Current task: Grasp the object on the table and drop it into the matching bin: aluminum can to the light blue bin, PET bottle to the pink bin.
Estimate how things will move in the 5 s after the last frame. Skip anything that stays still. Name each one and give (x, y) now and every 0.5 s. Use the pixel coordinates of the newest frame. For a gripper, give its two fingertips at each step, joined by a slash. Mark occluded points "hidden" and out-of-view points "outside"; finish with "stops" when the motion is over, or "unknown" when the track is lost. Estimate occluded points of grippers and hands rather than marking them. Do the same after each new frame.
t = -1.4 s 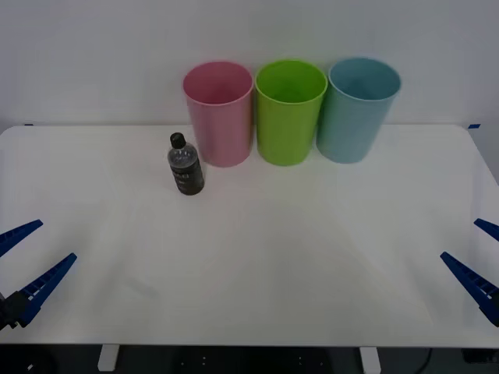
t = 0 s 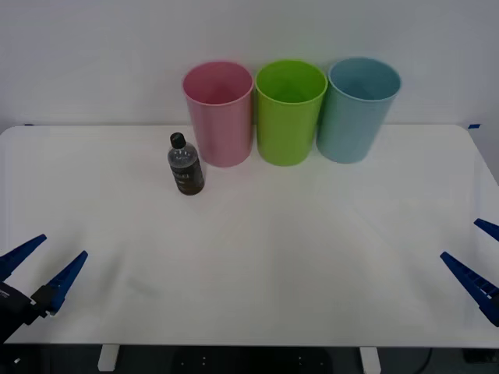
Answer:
PET bottle with black cap and label: (186, 165) (186, 165) (186, 165) (186, 165) (186, 165) (186, 165) (186, 165) (186, 165) (181, 166) (169, 167) (152, 160)
robot's left gripper: (81, 253)/(43, 238) (105, 243)/(66, 228) (135, 223)/(100, 209) (153, 202)/(118, 192) (173, 189)/(139, 181) (189, 178)/(155, 170) (199, 169)/(166, 162) (206, 166)/(172, 159) (194, 164)/(183, 161) (185, 164)/(179, 162) (159, 161)/(153, 159)

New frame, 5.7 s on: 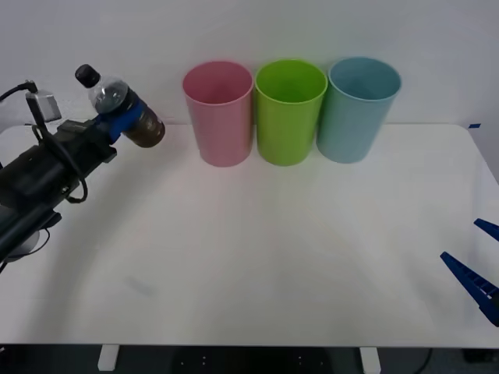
PET bottle with black cap and label: (124, 109) (142, 79) (161, 49) (180, 36) (199, 34) (216, 57) (221, 109) (218, 126) (223, 123) (221, 124) (218, 125)
robot's left gripper: (134, 105)/(128, 104) (126, 53)/(119, 53) (158, 31)/(151, 31) (195, 24)/(187, 25) (215, 25)/(207, 25) (227, 26)/(202, 25) (227, 28)/(190, 27) (203, 42)/(170, 41) (165, 70)/(134, 66) (123, 117)/(92, 104) (88, 173)/(57, 149)

